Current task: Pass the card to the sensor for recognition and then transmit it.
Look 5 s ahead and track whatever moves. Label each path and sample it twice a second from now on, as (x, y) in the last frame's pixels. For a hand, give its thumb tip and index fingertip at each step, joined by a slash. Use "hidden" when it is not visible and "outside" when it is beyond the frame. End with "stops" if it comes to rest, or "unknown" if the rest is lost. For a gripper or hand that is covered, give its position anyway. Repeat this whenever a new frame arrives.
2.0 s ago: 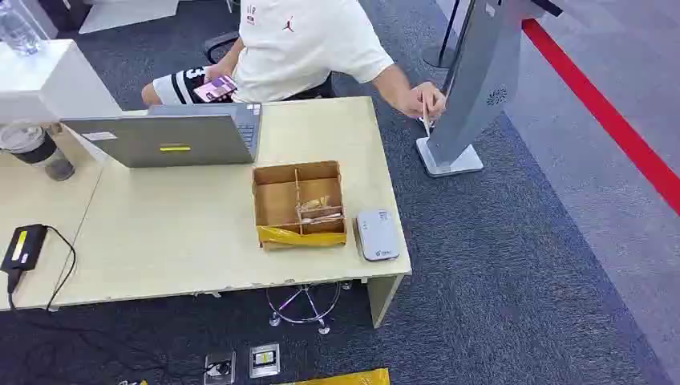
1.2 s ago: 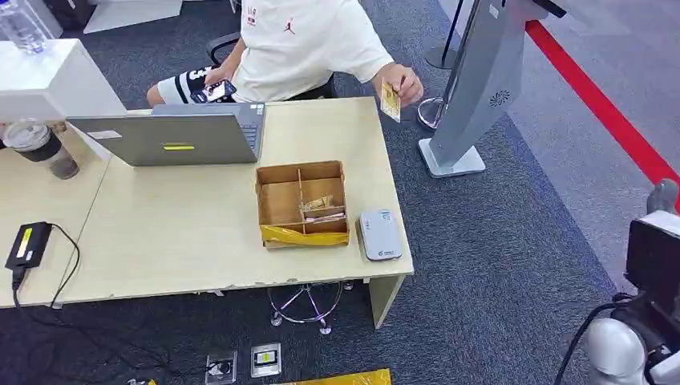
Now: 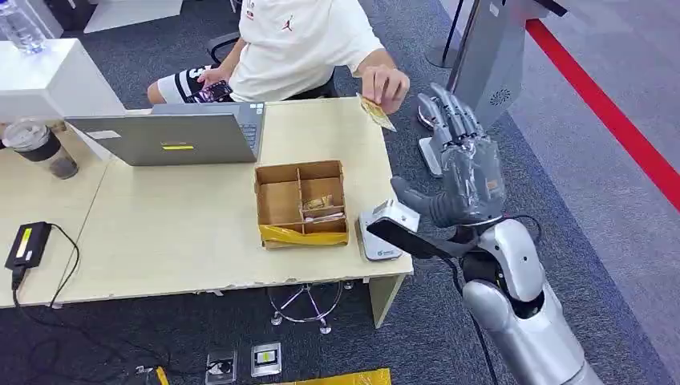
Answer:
yellow card: (376, 113) (350, 183) (343, 199) (344, 199) (356, 183) (369, 166) (379, 160) (385, 169) (392, 179) (410, 212) (410, 223)
robot hand: (395, 180)/(421, 96) (342, 207)/(346, 143) (336, 212)/(339, 148) (341, 206)/(346, 141) (355, 188)/(358, 146) (368, 170)/(370, 150) (379, 163)/(380, 156) (386, 173)/(387, 165) (394, 182)/(395, 174) (411, 216)/(413, 208) (410, 226)/(412, 219)
human hand on the right: (364, 100)/(377, 101) (348, 165)/(340, 169) (346, 181)/(337, 186) (348, 184)/(340, 189) (360, 170)/(352, 175) (371, 155)/(364, 161) (378, 151)/(370, 156) (377, 161)/(368, 162) (366, 165)/(355, 167) (363, 168)/(354, 171) (363, 169)/(355, 172)

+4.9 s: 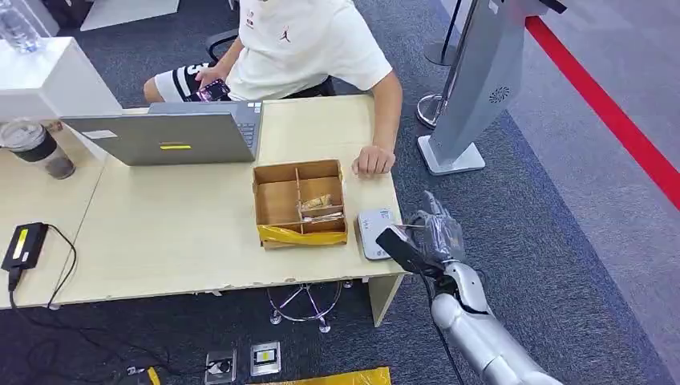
yellow card: (410, 225) (407, 214) (404, 203) (401, 199) (397, 213) (395, 222) (395, 224) (394, 225) (389, 229) (390, 227) (398, 210)
robot hand: (410, 229)/(412, 221) (407, 218)/(409, 210) (404, 207)/(406, 198) (400, 203)/(402, 194) (397, 216)/(398, 208) (395, 225)/(396, 218) (395, 227)/(396, 220) (395, 229)/(396, 221) (390, 232)/(391, 224) (391, 230)/(392, 222) (400, 213)/(401, 206)

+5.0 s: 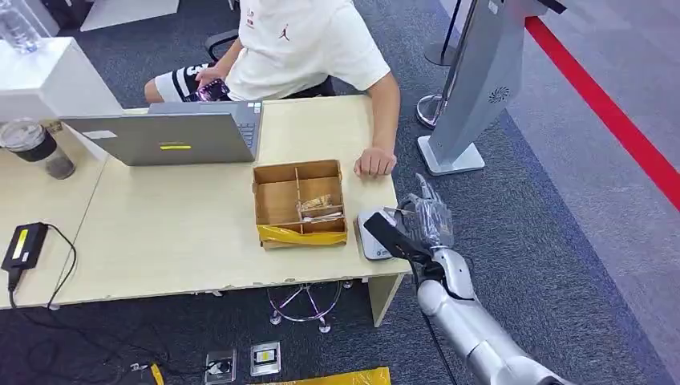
yellow card: (398, 210) (418, 170) (428, 134) (418, 117) (394, 121) (371, 125) (349, 128) (271, 108) (253, 108) stops
robot hand: (400, 213)/(401, 206) (416, 174)/(418, 166) (425, 139)/(428, 130) (414, 122)/(418, 113) (393, 126)/(395, 117) (371, 130)/(372, 121) (349, 143)/(350, 110) (345, 153)/(355, 86) (396, 161)/(417, 82) (430, 174)/(469, 105) (456, 189)/(516, 134)
human hand on the right: (363, 169)/(356, 172) (372, 137)/(360, 149) (380, 111)/(361, 124) (380, 105)/(357, 111) (367, 111)/(349, 117) (355, 117)/(341, 124) (340, 122)/(329, 128) (277, 107)/(277, 113) (262, 108)/(262, 116) stops

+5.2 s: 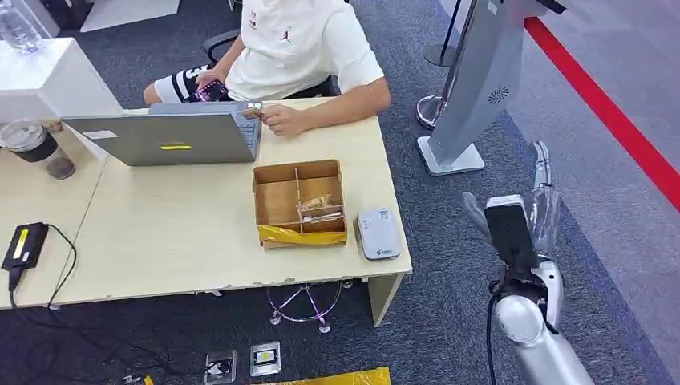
yellow card: (253, 112) (252, 111) (251, 111) (267, 120) (307, 143) (316, 151) (296, 156) (297, 152) (296, 148) hidden hidden
robot hand: (466, 195)/(534, 146) (489, 185)/(529, 151) (511, 176)/(524, 156) (514, 173)/(536, 150) (487, 179)/(575, 126) (470, 185)/(557, 123) (426, 199)/(479, 123) (368, 223)/(385, 145) (323, 247)/(313, 170) (317, 250)/(304, 179) (315, 253)/(302, 183)
human hand on the right: (261, 111)/(262, 119) (261, 111)/(262, 119) (261, 111)/(262, 118) (275, 115)/(275, 121) (313, 128)/(308, 128) (318, 140)/(318, 146) (311, 156)/(320, 163) (306, 152)/(311, 158) (294, 143)/(293, 148) (291, 151)/(290, 161) (290, 147)/(288, 155)

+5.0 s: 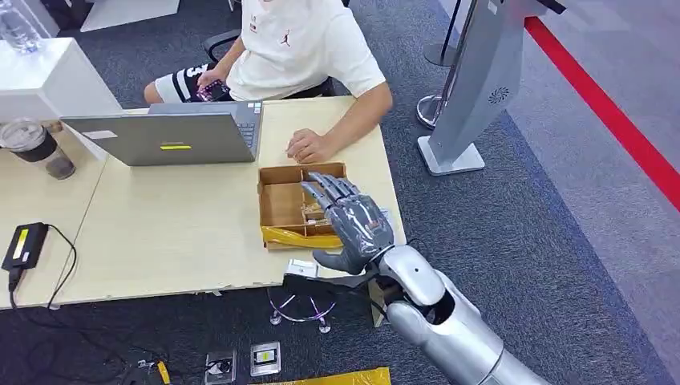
robot hand: (315, 253)/(302, 183) (316, 249)/(311, 184) (318, 245)/(321, 185) (318, 239)/(324, 179) (316, 232)/(322, 169) (315, 224)/(320, 160) (310, 231)/(312, 170) (302, 234)/(303, 168) (297, 239)/(299, 174) (307, 243)/(311, 184) (310, 244)/(315, 188)

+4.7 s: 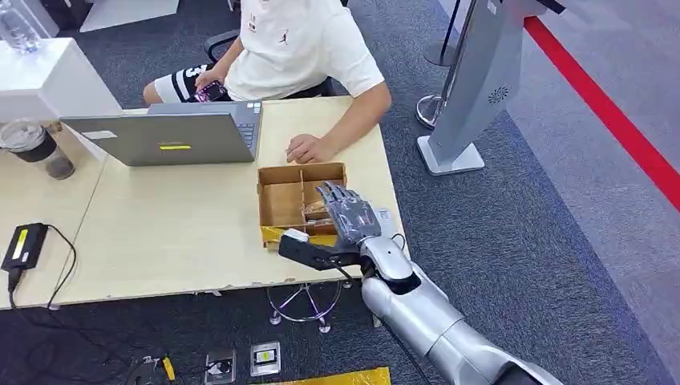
robot hand: (311, 245)/(317, 188) (309, 244)/(314, 188) (306, 244)/(311, 187) (299, 243)/(304, 186) (301, 245)/(306, 189) (304, 247)/(310, 193) (306, 244)/(312, 195) (311, 236)/(308, 211) (317, 234)/(312, 218) stops

